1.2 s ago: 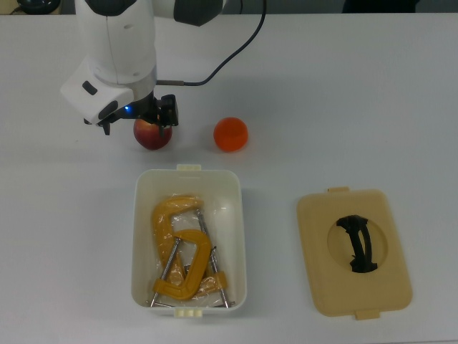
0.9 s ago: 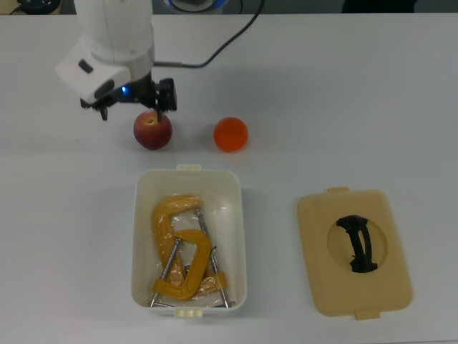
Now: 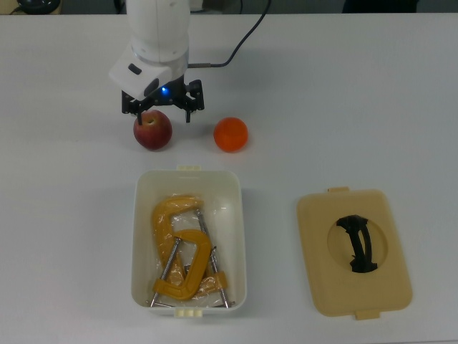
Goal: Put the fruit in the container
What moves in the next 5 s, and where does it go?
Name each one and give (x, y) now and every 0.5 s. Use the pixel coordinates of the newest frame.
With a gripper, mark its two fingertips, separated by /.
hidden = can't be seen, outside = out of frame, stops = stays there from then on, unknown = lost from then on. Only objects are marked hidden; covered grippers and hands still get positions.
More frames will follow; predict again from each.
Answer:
red apple: (152, 130) (152, 130) (152, 130) (153, 138) (165, 147) (169, 188) (180, 216) stops
gripper: (142, 122)/(185, 120) (134, 128)/(175, 125) (133, 134)/(171, 130) (133, 139)/(173, 137) (141, 148)/(188, 147) (143, 185)/(192, 187) (151, 149)/(200, 149) (192, 123)/(234, 115) (207, 124)/(244, 114) (209, 132)/(243, 122) (217, 133)/(244, 125)

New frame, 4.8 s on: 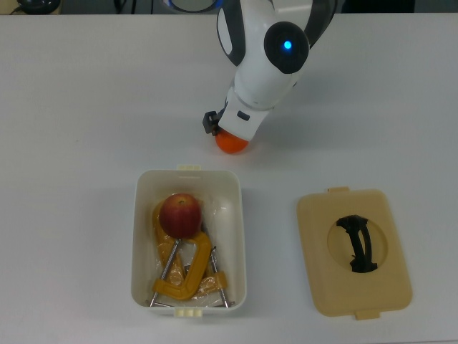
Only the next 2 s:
orange: (232, 136) (236, 144) (195, 151) (194, 190) (222, 216)
gripper: (215, 132)/(243, 125) (217, 140)/(248, 133) (175, 145)/(213, 142) (162, 171)/(209, 170) (146, 148)/(196, 149)

